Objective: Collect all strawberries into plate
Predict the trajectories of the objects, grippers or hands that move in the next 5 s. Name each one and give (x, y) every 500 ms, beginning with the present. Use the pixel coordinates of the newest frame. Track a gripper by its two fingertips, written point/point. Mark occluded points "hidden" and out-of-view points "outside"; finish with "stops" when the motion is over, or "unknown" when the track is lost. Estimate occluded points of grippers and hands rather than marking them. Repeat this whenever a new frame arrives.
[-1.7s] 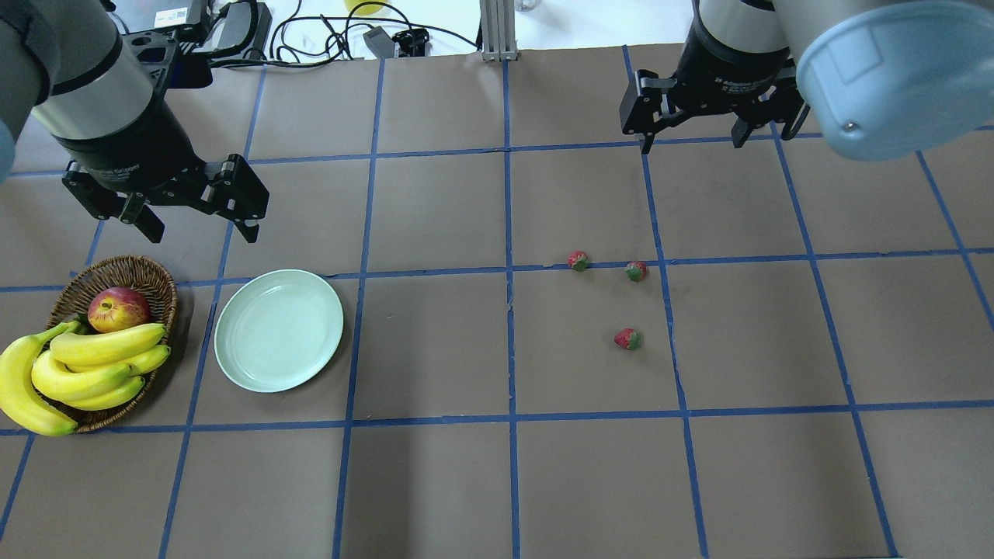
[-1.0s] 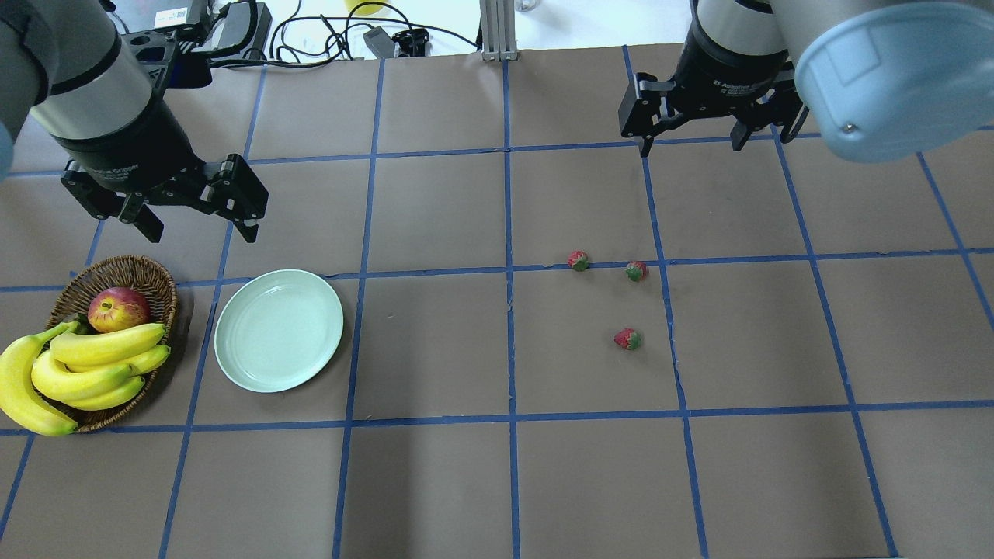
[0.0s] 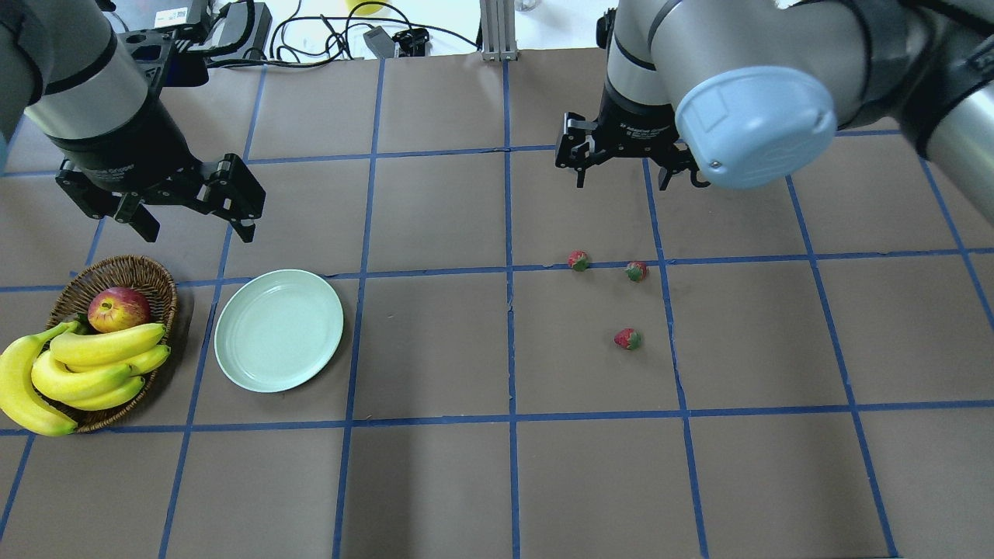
red strawberry: (579, 261) (579, 261) (579, 261) (579, 261) (579, 261) (579, 259) (565, 255) (506, 291) (461, 328) stops
robot's right gripper: (584, 180)/(659, 184) (559, 213)/(622, 218) (556, 236)/(613, 241) (554, 247)/(607, 253) (556, 257)/(602, 263) (567, 263)/(590, 266) (557, 255)/(576, 259) (482, 291)/(501, 296) (449, 332)/(468, 335) (447, 322)/(491, 330) (524, 287)/(583, 298)

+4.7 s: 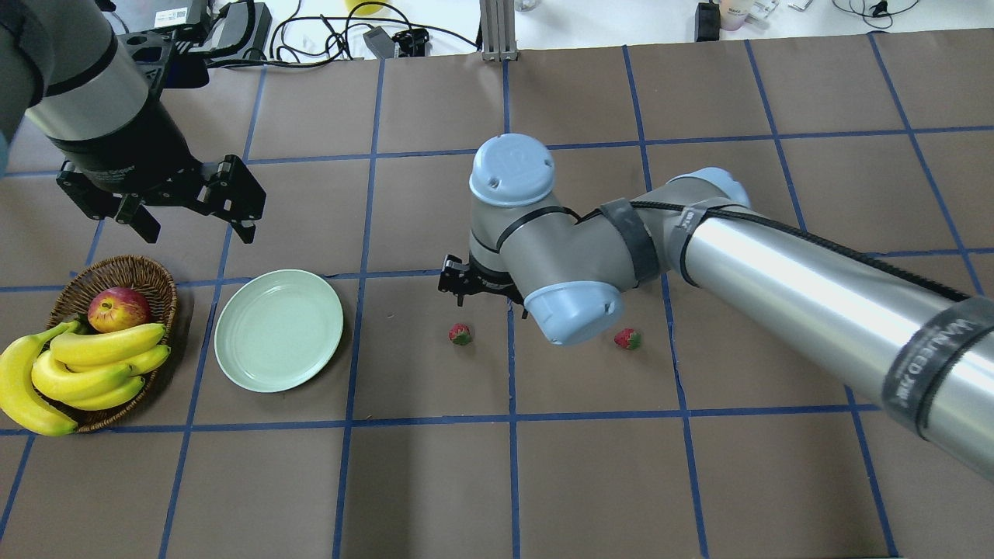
red strawberry: (627, 339) (627, 339) (627, 339) (622, 337) (615, 329) (540, 313) (492, 303) stops
robot's right gripper: (464, 301)/(522, 313) (565, 296)/(624, 305) (589, 332)/(645, 340) (598, 338)/(639, 344) (602, 330)/(625, 333) (530, 308)/(553, 313) (477, 302)/(498, 308) (466, 289)/(511, 301) (550, 231)/(607, 244) (614, 253)/(668, 258) (618, 266)/(662, 269)

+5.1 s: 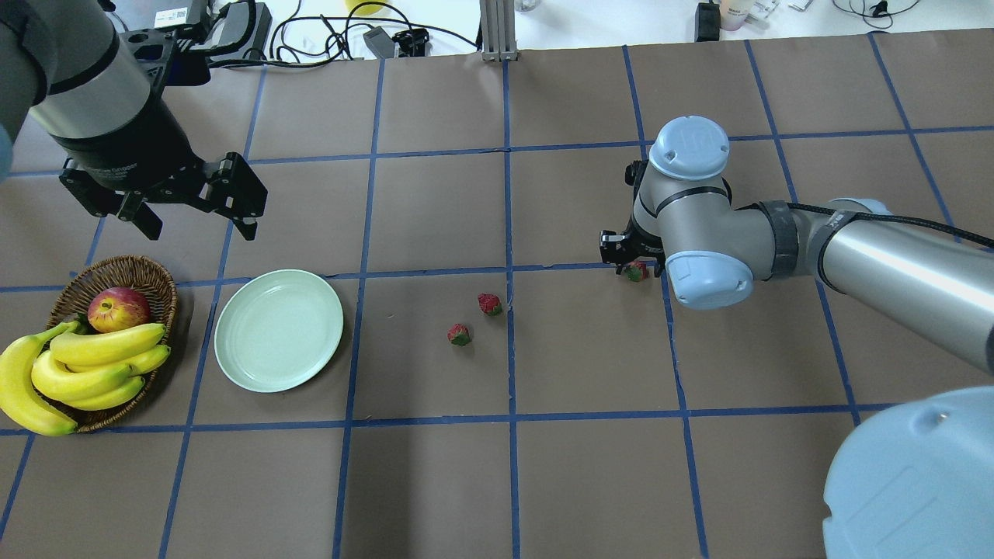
red strawberry: (637, 270) (585, 270) (533, 270) (497, 278) (462, 285) (432, 292) stops
robot's left gripper: (163, 234)/(250, 233) (163, 232)/(251, 231) (165, 226)/(252, 225) (165, 223)/(252, 222) (164, 223)/(251, 222) (164, 224)/(251, 222) (164, 224)/(251, 223) (166, 224)/(253, 223) (179, 234)/(262, 230) (230, 236)/(302, 223) (300, 229)/(358, 213)
robot's right gripper: (621, 267)/(657, 270) (620, 258)/(639, 261) (527, 265)/(546, 269) (458, 295)/(477, 299) (450, 301)/(471, 305) (436, 289)/(489, 300) (471, 255)/(533, 266) (570, 173)/(646, 179) (649, 129)/(733, 123) (655, 122)/(741, 121) (655, 124)/(742, 124)

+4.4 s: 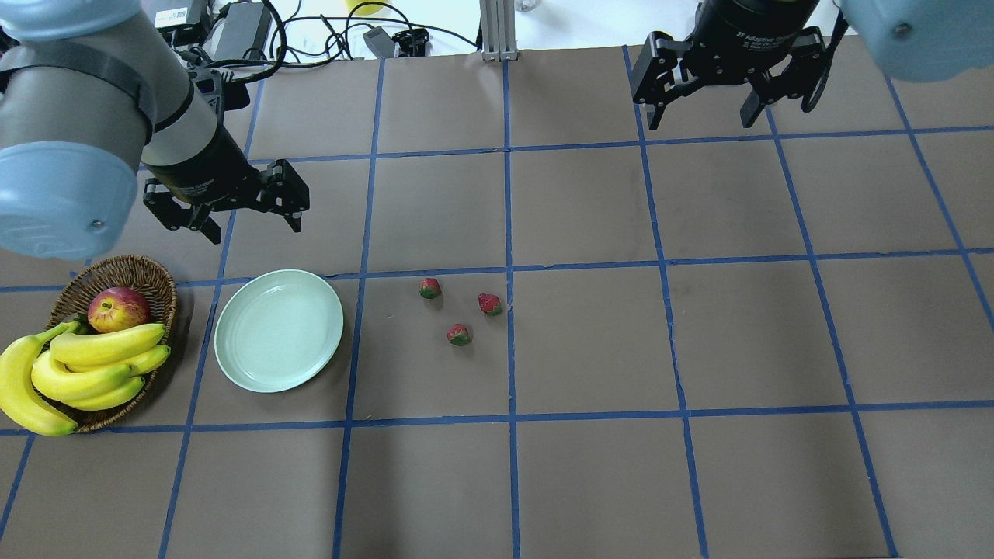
red strawberry: (430, 289) (430, 289) (430, 289) (430, 289) (430, 289) (429, 290) (404, 274) (362, 245) (276, 275) (275, 307) (276, 300)
robot's left gripper: (221, 238)/(295, 227) (292, 227)/(351, 211) (341, 246)/(394, 227) (378, 266)/(429, 249) (401, 284)/(444, 269) (413, 302)/(444, 292) (420, 282)/(436, 276) (370, 255)/(387, 249) (275, 287)/(294, 280) (246, 317)/(284, 306) (274, 291)/(330, 275)

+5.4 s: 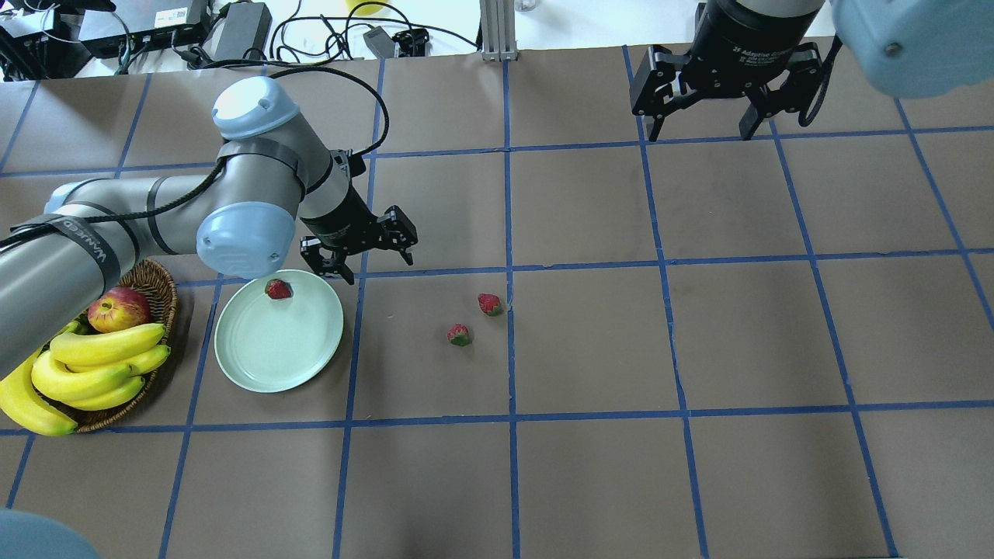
red strawberry: (460, 334) (460, 334) (460, 334) (457, 335) (464, 342) (472, 342) (472, 342) (472, 342) (472, 342) (467, 337) (433, 307)
robot's left gripper: (352, 281)/(406, 263) (406, 312)/(457, 291) (431, 328)/(468, 313) (442, 333)/(466, 323) (447, 318)/(459, 313) (427, 278)/(427, 277) (436, 326)/(467, 310) (448, 346)/(491, 324) (453, 357)/(487, 339) (461, 351)/(480, 342) (444, 327)/(460, 319)

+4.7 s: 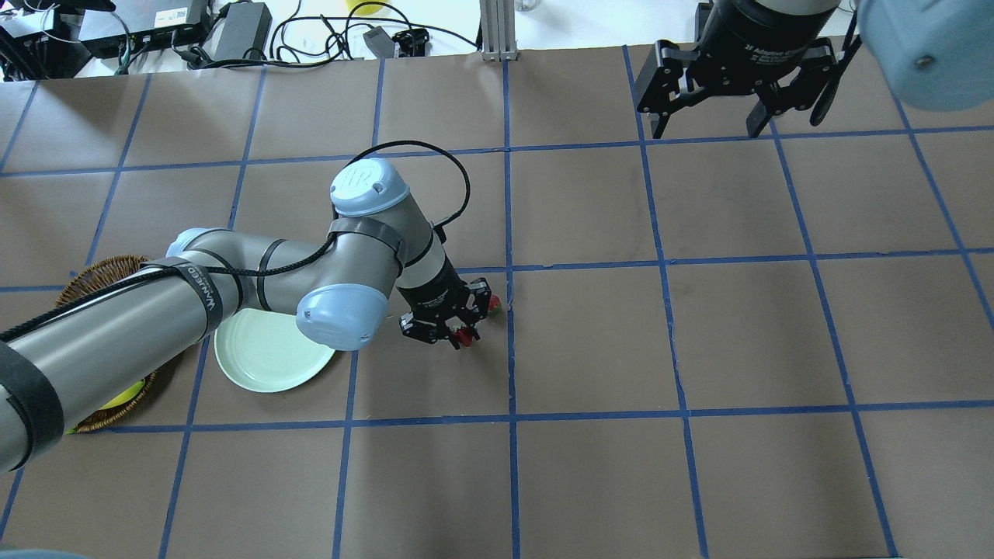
red strawberry: (464, 335) (410, 287) (315, 293) (248, 321) (256, 341) (264, 342) stops
robot's left gripper: (459, 345)/(476, 337) (413, 300)/(430, 292) (289, 288)/(307, 280) (237, 317)/(273, 301) (267, 282)/(323, 257) (377, 266)/(429, 238) (448, 281)/(494, 249) (463, 287)/(507, 254) (465, 284)/(510, 250) (467, 291)/(511, 258) (465, 314)/(508, 281)

